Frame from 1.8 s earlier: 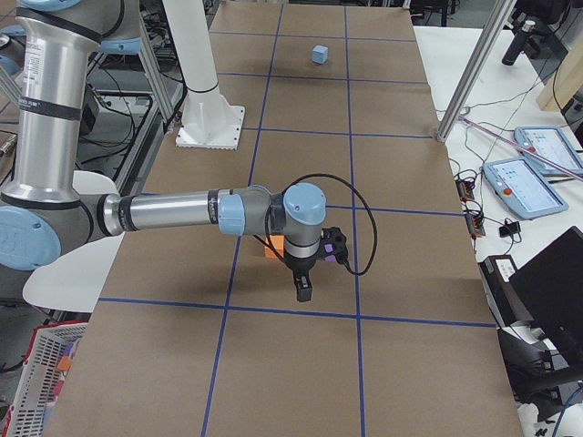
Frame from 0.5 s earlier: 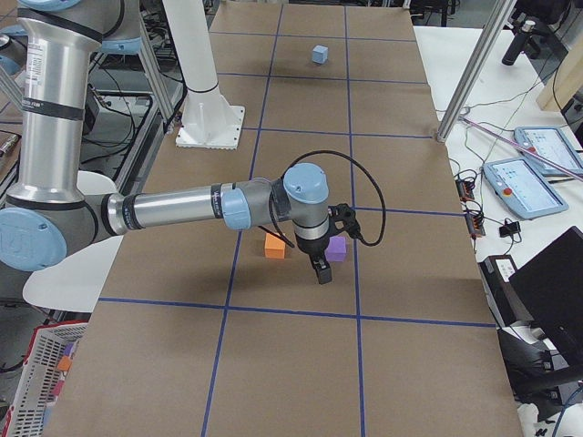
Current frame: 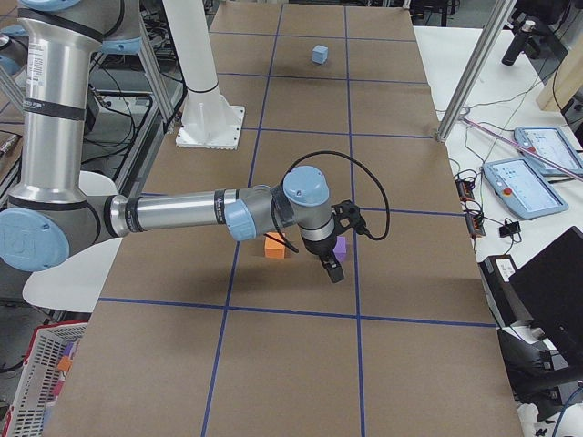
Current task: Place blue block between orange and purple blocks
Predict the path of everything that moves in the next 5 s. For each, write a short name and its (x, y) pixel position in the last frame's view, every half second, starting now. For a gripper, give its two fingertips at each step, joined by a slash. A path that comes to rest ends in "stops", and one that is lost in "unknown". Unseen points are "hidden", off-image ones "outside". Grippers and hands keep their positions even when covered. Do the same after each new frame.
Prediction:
light blue block: (320, 55) (320, 55) (320, 55) (320, 55) (320, 55) (322, 56) (325, 58) (325, 67) (316, 96) (309, 122) (308, 125)
robot's left gripper: outside (343, 19)/(336, 26) (332, 44)/(326, 50) (328, 52)/(321, 59) (324, 54)/(317, 62) (320, 57)/(314, 64) (321, 58)/(317, 63) (323, 74)/(320, 80) (311, 111)/(309, 119) (308, 124)/(306, 131) (309, 124)/(307, 136)

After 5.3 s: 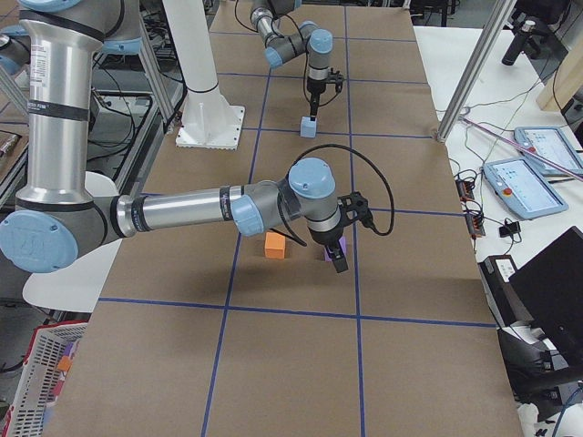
light blue block: (308, 127) hidden hidden (308, 127) (308, 127) (308, 127) (308, 126) (310, 126) (317, 131) (328, 142) (325, 174)
robot's left gripper: (313, 110)/(311, 122) (326, 64)/(321, 75) (340, 31)/(334, 42) (338, 14)/(333, 25) outside/(328, 4) outside outside outside outside outside outside/(314, 3)
robot's right gripper: (329, 239)/(341, 266) (346, 187)/(353, 214) (344, 126)/(345, 150) (323, 104)/(323, 122) (310, 104)/(310, 119) (304, 115)/(304, 128) (304, 124)/(303, 137) (304, 124)/(304, 136) (312, 124)/(312, 132) (322, 137)/(323, 146) (324, 172)/(328, 182)

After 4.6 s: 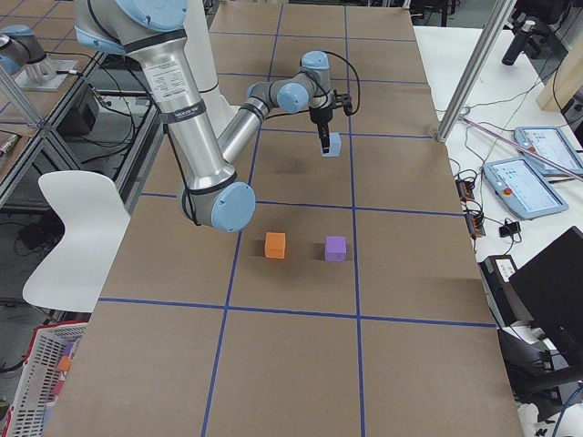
light blue block: (331, 145) (324, 182) (317, 220) (315, 232) (314, 240) (311, 243) (309, 243) hidden hidden hidden hidden
robot's right gripper: (324, 144)/(325, 153) (323, 183)/(326, 193) (310, 218)/(310, 231) (312, 231)/(310, 245) (310, 237)/(308, 250) (307, 238)/(305, 251) (307, 230)/(305, 250) (316, 224)/(316, 248) (312, 263)/(320, 291) (294, 283)/(301, 316) (297, 288)/(305, 320)

